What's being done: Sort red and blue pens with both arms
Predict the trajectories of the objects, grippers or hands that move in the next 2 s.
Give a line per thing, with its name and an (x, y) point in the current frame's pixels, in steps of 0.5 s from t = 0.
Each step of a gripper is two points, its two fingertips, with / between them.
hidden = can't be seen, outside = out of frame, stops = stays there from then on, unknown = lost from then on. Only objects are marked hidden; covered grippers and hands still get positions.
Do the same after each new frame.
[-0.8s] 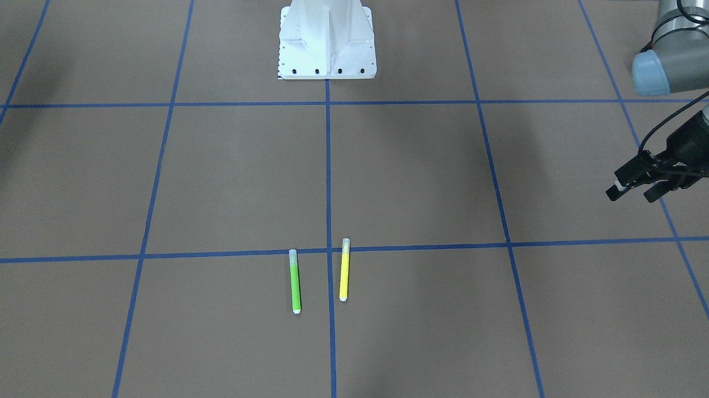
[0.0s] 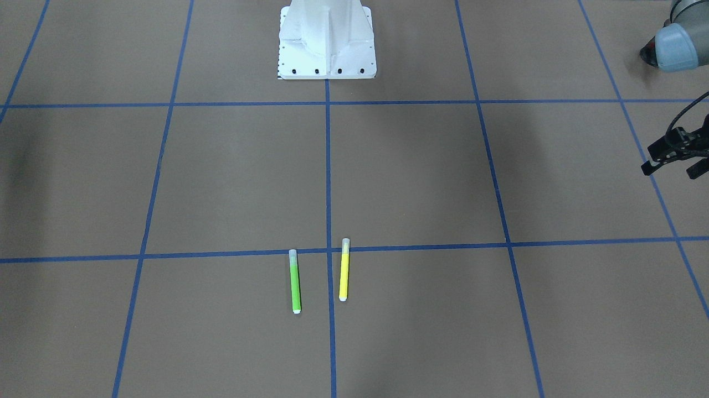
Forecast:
robot's left gripper: (691, 174)/(648, 170) outside/(684, 159) outside/(699, 153) stops

